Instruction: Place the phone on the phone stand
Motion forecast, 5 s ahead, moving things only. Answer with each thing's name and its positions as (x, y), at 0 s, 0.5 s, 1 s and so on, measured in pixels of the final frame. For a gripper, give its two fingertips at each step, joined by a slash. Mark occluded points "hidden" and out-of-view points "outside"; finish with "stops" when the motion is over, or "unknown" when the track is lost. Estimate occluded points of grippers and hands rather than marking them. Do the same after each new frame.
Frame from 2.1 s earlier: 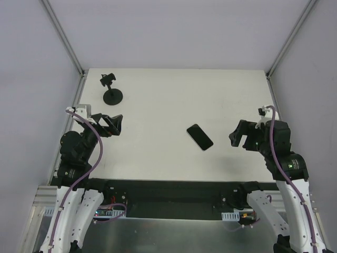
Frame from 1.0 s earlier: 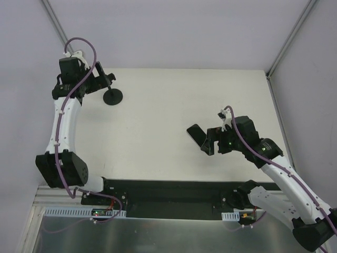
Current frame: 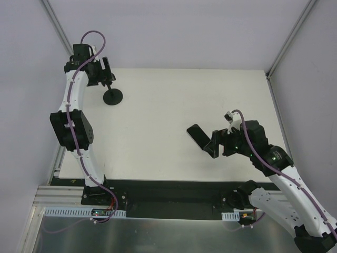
black phone stand: (111, 90) (112, 90) (118, 96) (140, 125) (146, 136) (147, 139) stops
robot's left gripper: (100, 82)/(114, 78) (106, 81)/(113, 79) (112, 86)/(115, 85) (135, 115)/(138, 116) (144, 124)/(147, 126) (140, 118)/(151, 127) (130, 111)/(145, 121) (125, 109)/(141, 118) stops
robot's right gripper: (205, 148)/(220, 143) (206, 148)/(221, 143) (204, 149)/(220, 145) (199, 153)/(214, 149) (198, 152)/(215, 147) (201, 139)/(217, 136) (197, 137)/(212, 134) (193, 143)/(208, 139) (191, 141)/(207, 136) (192, 139)/(204, 136) (190, 140)/(203, 138)

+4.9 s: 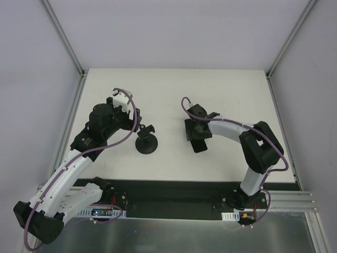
black smartphone: (197, 139) (200, 146) (205, 149) (205, 142) (203, 142) (203, 143) (203, 144) (189, 143) (139, 139) (114, 150) (116, 153)
robot's left gripper: (125, 109)/(141, 117) (131, 113)/(147, 120) (144, 127)/(154, 131) (168, 141)/(176, 144) (182, 133)/(193, 135) (195, 133)/(202, 135) (202, 137)/(203, 137) (189, 136)/(190, 137) (131, 135)/(132, 135) (107, 147)/(108, 147) (110, 150)/(110, 150)
robot's right gripper: (190, 139)/(203, 138) (193, 145)/(206, 144) (198, 147)/(210, 146) (198, 142)/(211, 140) (197, 143)/(208, 137) (198, 146)/(208, 139) (198, 147)/(208, 141) (197, 145)/(211, 137) (181, 140)/(196, 133) (149, 136)/(157, 130) (152, 132)/(156, 128)

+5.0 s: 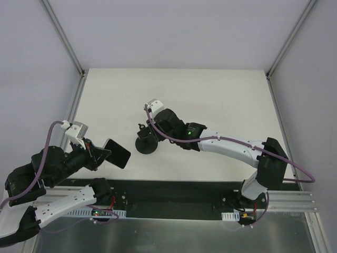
black phone stand: (146, 140) (149, 142) (158, 149) (164, 152) stops
black smartphone: (116, 153) (129, 154) (159, 151) (178, 148) (175, 146) (172, 144) (168, 143) (163, 144) (166, 148) (168, 147) (166, 145)
robot's left gripper: (110, 150)/(111, 150) (122, 151)/(122, 151) (163, 146)/(164, 147) (178, 143)/(178, 143) (174, 141)/(174, 142) (172, 139)/(172, 140) (165, 137)/(166, 138) (157, 136)/(157, 137) (162, 139)/(162, 140) (165, 136)/(166, 143) (166, 135)/(166, 138)
robot's right gripper: (152, 131)/(156, 128) (153, 128)/(153, 128) (170, 137)/(170, 137) (171, 138)/(172, 138) (172, 138)/(172, 138) (172, 139)/(172, 138) (169, 140)/(175, 132) (183, 141)/(195, 127) (169, 156)/(171, 149) (170, 156)/(170, 155) (167, 154)/(167, 153)

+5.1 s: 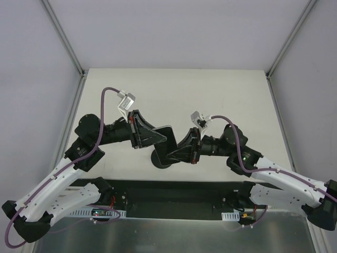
black phone stand: (163, 153) (163, 153) (163, 153) (163, 153) (162, 152) (161, 152) (159, 157) (157, 157) (158, 155) (163, 146) (166, 145)
black smartphone: (165, 145) (156, 147) (138, 155) (138, 157) (147, 152) (166, 145) (176, 147) (174, 145) (170, 141) (165, 136) (165, 134)
robot's left gripper: (167, 135)/(167, 137) (153, 134)/(153, 134) (137, 146)/(137, 146) (138, 146)/(139, 146) (144, 143)/(145, 143) (167, 141)/(168, 142) (180, 142)/(180, 143) (176, 139)/(176, 140) (171, 134)/(171, 135) (162, 127)/(162, 128) (163, 129)/(164, 130)
robot's right gripper: (166, 154)/(166, 153) (171, 150)/(179, 135) (176, 144)/(180, 136) (170, 139)/(172, 134) (172, 136)/(172, 136) (173, 136)/(173, 136) (169, 139)/(169, 139) (168, 139)/(168, 139) (171, 137)/(171, 137) (173, 135)/(174, 135) (175, 138)/(177, 137)

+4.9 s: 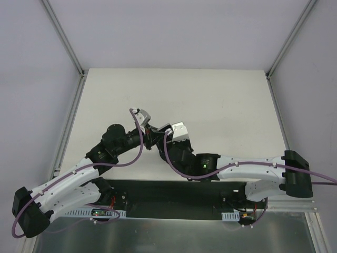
black phone stand: (168, 146) (158, 138) (158, 138) (158, 138) (158, 138) (158, 138) (158, 138) (158, 138) (162, 137) (181, 131) (222, 127)
black smartphone: (166, 135) (160, 129) (160, 129) (160, 129) (160, 129) (160, 129) (160, 129) (160, 129) (160, 129) hidden hidden
robot's left gripper: (163, 129)/(163, 130) (161, 124)/(161, 125) (157, 122)/(165, 130) (126, 124)/(143, 133) (123, 139)/(138, 150) (124, 141)/(138, 154) (125, 142)/(139, 155) stops
robot's right gripper: (176, 137)/(176, 137) (180, 154)/(194, 143) (176, 159)/(189, 146) (160, 143)/(176, 131) (150, 133)/(166, 120) (151, 128)/(167, 116) (154, 131)/(167, 117) (153, 135)/(163, 118) (152, 129)/(161, 118) (176, 114)/(192, 114) (232, 109)/(242, 122)

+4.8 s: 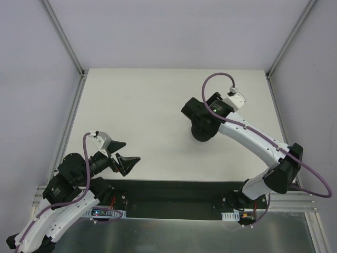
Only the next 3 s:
black phone stand: (204, 125) (250, 135) (275, 166) (278, 162) stops
robot's right gripper: (214, 105)/(225, 117) (270, 117)/(275, 133) (288, 144)/(296, 160) (291, 142)/(302, 156) (293, 140)/(303, 155) (293, 140)/(302, 156) (299, 129)/(314, 149)

